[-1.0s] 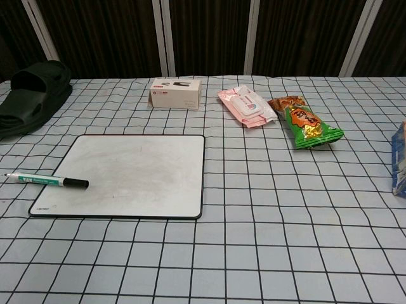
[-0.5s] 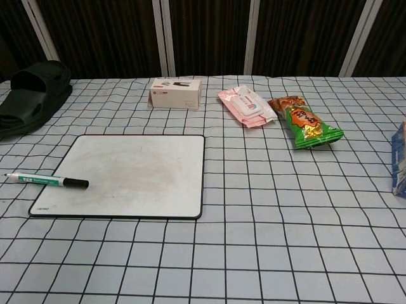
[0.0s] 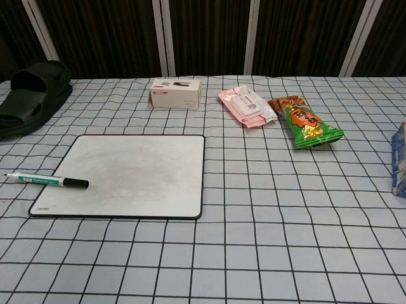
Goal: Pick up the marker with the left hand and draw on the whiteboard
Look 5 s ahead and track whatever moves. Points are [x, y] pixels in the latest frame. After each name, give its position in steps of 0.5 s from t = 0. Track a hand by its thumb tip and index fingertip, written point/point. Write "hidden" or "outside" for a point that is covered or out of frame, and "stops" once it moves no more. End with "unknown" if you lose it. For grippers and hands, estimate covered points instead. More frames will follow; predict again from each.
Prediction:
green and white marker with black cap: [48, 180] [48, 180] [48, 180] [48, 180] [48, 180] [48, 174] [89, 112] [121, 107] [142, 121] [158, 127] [157, 134]
left robot hand with orange thumb: outside [11, 182]/[28, 158] [32, 184]/[47, 165] [43, 187]/[54, 173] [53, 188]/[60, 175] [56, 181]/[60, 170] [94, 118]/[91, 104] [126, 111]/[119, 97] [147, 124]/[140, 112] [163, 130]/[156, 117] [162, 136]/[157, 125]

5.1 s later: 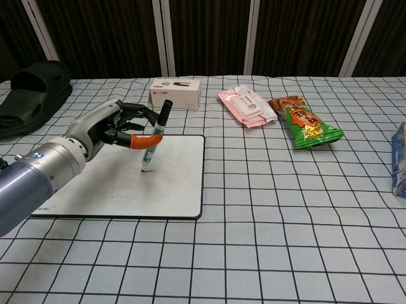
green and white marker with black cap: [155, 135] [128, 118] [136, 120] [144, 131] [146, 139] [124, 127] [92, 131] [65, 153] [54, 172] [56, 177] [56, 177]
left robot hand with orange thumb: [161, 137]/[157, 126] [133, 120]/[127, 108] [141, 123]/[134, 111] [149, 133]/[143, 122] [152, 141]/[147, 130] [129, 130]/[122, 117] [97, 135]/[92, 122] [71, 159]/[70, 145] [59, 177]/[61, 164] [50, 178]/[51, 156] [23, 169]/[18, 136]

